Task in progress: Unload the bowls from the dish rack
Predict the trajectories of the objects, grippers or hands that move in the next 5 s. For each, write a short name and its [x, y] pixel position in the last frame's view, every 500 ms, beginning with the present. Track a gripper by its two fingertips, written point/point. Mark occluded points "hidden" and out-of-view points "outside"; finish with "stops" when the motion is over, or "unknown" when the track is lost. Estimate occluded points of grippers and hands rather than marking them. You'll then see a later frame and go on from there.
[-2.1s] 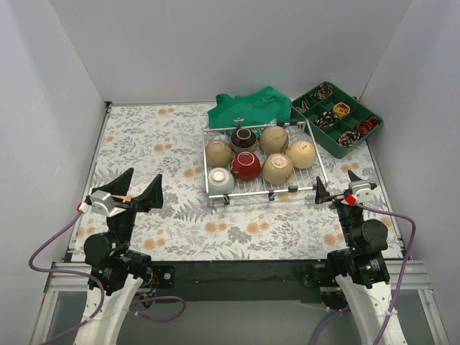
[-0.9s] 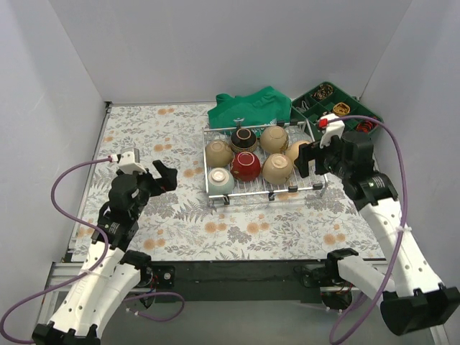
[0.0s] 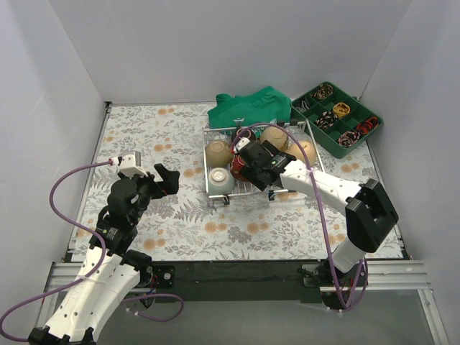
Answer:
robot's right gripper: [264, 179]/[280, 161] [263, 182]/[275, 163] [265, 179]/[275, 160] [265, 178]/[273, 162] [267, 172]/[270, 166] [262, 183]/[271, 169] [263, 184]/[273, 168] [264, 182]/[273, 164] [267, 179]/[276, 161] stops

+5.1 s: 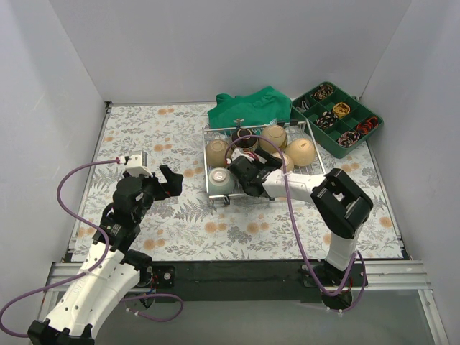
beige bowl: [280, 166] [279, 166] [279, 167] [278, 165] hidden hidden [243, 164] [235, 167] [230, 170] [224, 170] [205, 167]
robot's left gripper: [157, 177]/[182, 174] [158, 178]/[182, 175] [158, 178]/[182, 175] [158, 178]/[182, 176] [165, 178]/[189, 177] [190, 166]/[210, 167] [212, 161]/[229, 164] [219, 164]/[231, 166] [225, 170]/[226, 170] [218, 170]/[219, 170] [185, 154]/[187, 154]
robot's right gripper: [268, 178]/[280, 161] [269, 177]/[280, 161] [269, 178]/[280, 161] [264, 171]/[276, 156] [260, 159]/[278, 147] [251, 162]/[271, 153] [237, 166]/[253, 159] [233, 171]/[247, 165] [235, 171]/[245, 166] [242, 173]/[253, 165] [260, 176]/[279, 166]

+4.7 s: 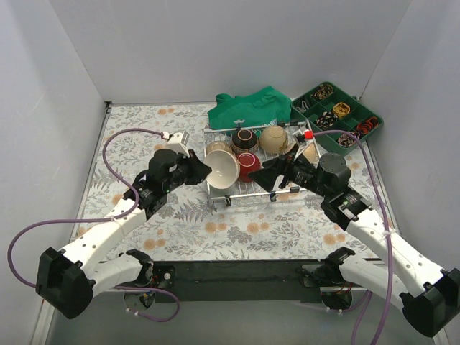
beige bowl: [222, 170] [193, 166] [164, 161] [145, 159] stops
robot's left gripper: [209, 168]/[211, 168] [157, 158]/[158, 157] [133, 170]/[134, 169] [130, 171]/[142, 160] [128, 159]/[149, 145] [148, 165]/[172, 159] [150, 166]/[175, 160] [152, 166]/[176, 161] [153, 167]/[177, 162] stops
robot's right gripper: [248, 173]/[262, 163] [266, 180]/[286, 170] [270, 189]/[290, 178] [269, 192]/[289, 180] [268, 190]/[288, 178] [264, 180]/[282, 162] [253, 183]/[262, 160] [249, 185]/[253, 162] [247, 182]/[250, 159] stops

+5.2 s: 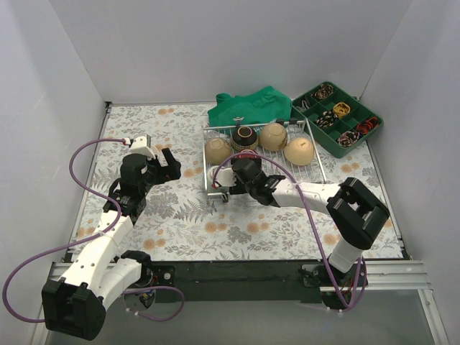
red bowl with white inside: [247, 164] [248, 164] [249, 164] [249, 164] [249, 164] [249, 164] [249, 164] [248, 164] [248, 164] [238, 155] [236, 156]
robot's right gripper: [249, 178]/[250, 159] [253, 171]/[258, 155] [255, 158]/[276, 146] [253, 160]/[273, 166] [251, 162]/[267, 173] [253, 160]/[267, 172] [253, 156]/[265, 170] [252, 156]/[262, 169] [254, 156]/[266, 166] [261, 154]/[262, 154] [246, 157]/[255, 157]

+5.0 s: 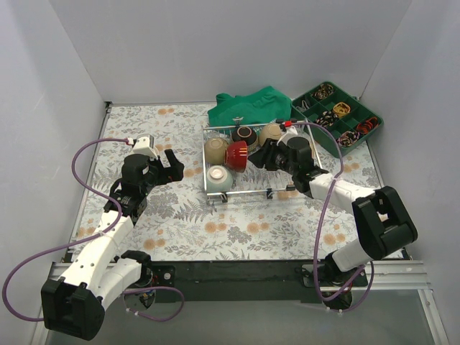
red bowl with white inside: [236, 156] [235, 157] [234, 157] [240, 158] [246, 166] [245, 181] [243, 193] [242, 193] [240, 193] [221, 179] [178, 152]
robot's left gripper: [159, 168]/[183, 164] [159, 168]/[183, 164] [161, 168]/[184, 165] [161, 169]/[185, 166] [162, 169]/[186, 166] [171, 162]/[194, 159] [204, 179]/[225, 181] [221, 195]/[236, 199] [225, 195]/[227, 196] [208, 182]/[211, 182] [164, 158]/[166, 158]
robot's right gripper: [248, 157]/[257, 157] [239, 158]/[247, 156] [233, 161]/[239, 159] [235, 161]/[235, 161] [241, 167]/[241, 167] [242, 202]/[242, 201] [243, 212]/[243, 212] [242, 215]/[242, 215] [239, 217]/[239, 213] [233, 223]/[232, 196] [243, 215]/[251, 189]

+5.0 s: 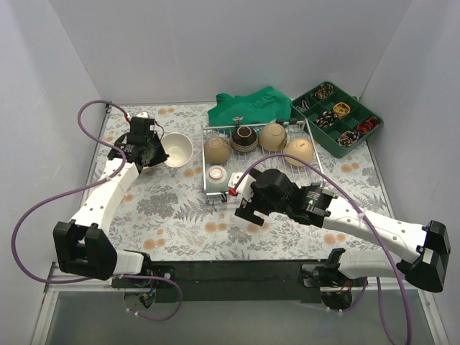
robot's left gripper: [162, 158]/[164, 157] [166, 164]/[167, 163] [167, 167]/[172, 163] [160, 163]/[177, 151] [150, 165]/[173, 155] [153, 164]/[178, 159] [152, 165]/[177, 159] [152, 166]/[177, 160] [152, 165]/[177, 160] [153, 165]/[178, 160] [159, 165]/[183, 161]
robot's right gripper: [245, 213]/[254, 187] [253, 207]/[266, 185] [256, 203]/[272, 182] [263, 193]/[282, 174] [281, 169]/[302, 153] [286, 160]/[301, 143] [286, 160]/[299, 142] [288, 159]/[300, 143] [285, 160]/[296, 145] [281, 159]/[295, 145] [273, 152]/[292, 142]

